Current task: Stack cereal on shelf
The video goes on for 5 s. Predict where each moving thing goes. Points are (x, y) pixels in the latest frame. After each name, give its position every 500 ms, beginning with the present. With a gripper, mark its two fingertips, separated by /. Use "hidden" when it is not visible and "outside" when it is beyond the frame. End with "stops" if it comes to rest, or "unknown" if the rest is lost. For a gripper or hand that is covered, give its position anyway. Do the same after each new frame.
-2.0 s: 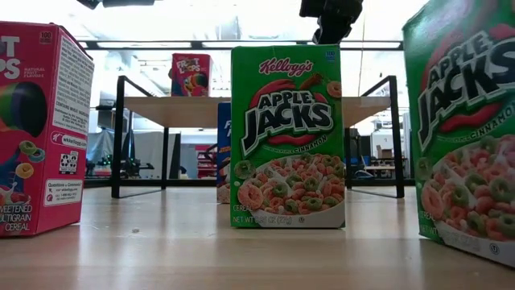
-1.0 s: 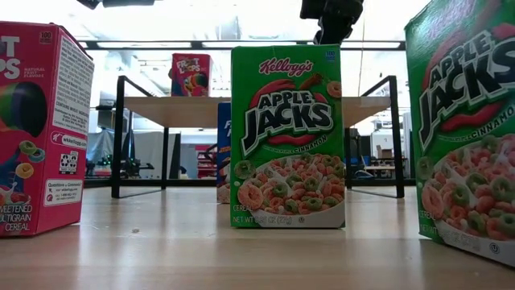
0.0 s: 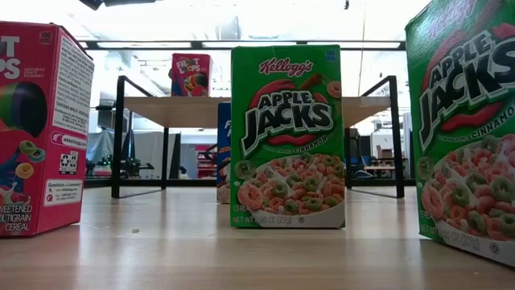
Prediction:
robot's left gripper: outside outside outside outside outside (99, 10)/outside (82, 24)/outside (56, 52)/outside (54, 80)/outside (47, 78)/(0, 61) (44, 77)/(5, 62)

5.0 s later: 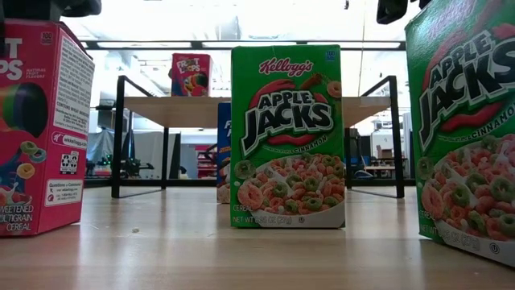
red Froot Loops box: (35, 128) (55, 63) (183, 11) (209, 26) (178, 56) (179, 59) (180, 61) (182, 62) (184, 64) (184, 65) (181, 68)
robot's left gripper: (44, 77)/(5, 62) (74, 15)/outside outside outside (184, 32)/(178, 27) (183, 38)/(177, 33) (187, 42)/(183, 37) (187, 43)/(183, 37) (186, 46)/(183, 40) (187, 47)/(184, 42) (183, 54)/(180, 50)

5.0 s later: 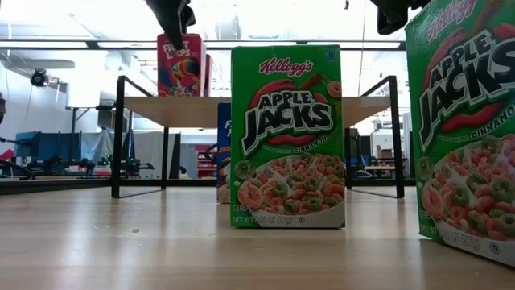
robot's left gripper: (183, 54)/(180, 50) (185, 54)/(181, 48) (184, 48)/(179, 41) (188, 8)/outside outside outside outside outside outside outside outside
robot's right gripper: outside outside outside outside outside outside outside/(350, 23) (431, 69)/(441, 85) outside outside outside

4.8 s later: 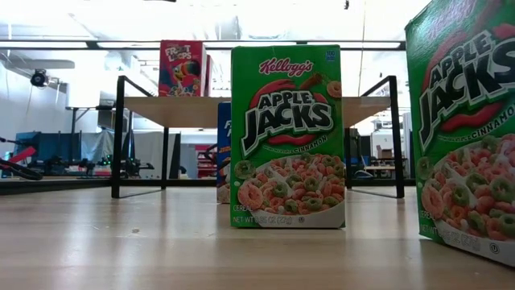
blue Frosted Flakes box: hidden hidden hidden hidden hidden (388, 12) (339, 21) (329, 56) (322, 62) (320, 66) (320, 68)
robot's right gripper: outside outside outside outside outside outside outside (323, 28)/(323, 35) (321, 43)/(319, 48) (321, 39)/(320, 45) (321, 32)/(321, 38)

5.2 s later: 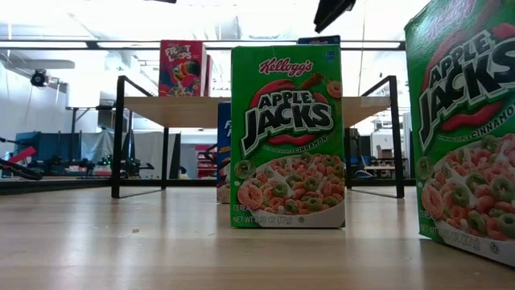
robot's right gripper: (317, 25)/(317, 32) (280, 16)/(281, 18) (282, 43)/(282, 43) (290, 48)/(290, 48) (290, 45)/(290, 45) (321, 16)/(321, 16) (342, 43)/(342, 43) (340, 44)/(340, 44) (346, 45)/(346, 45) (348, 59)/(348, 59) (340, 86)/(340, 86)

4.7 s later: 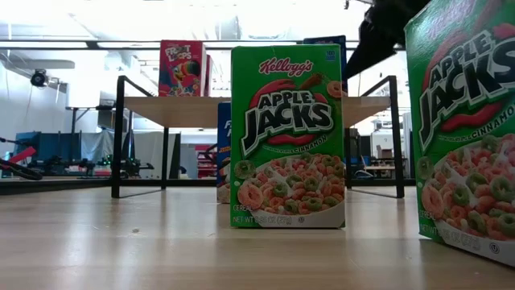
robot's left gripper: outside outside outside outside outside outside outside outside (283, 61)/(293, 28) (272, 88)/(285, 70) (274, 87)/(282, 72)
robot's right gripper: (342, 75)/(342, 75) (339, 88)/(340, 88) (340, 94)/(340, 94) (333, 87)/(333, 87) (338, 49)/(338, 49) (356, 9)/(356, 9) outside outside stops

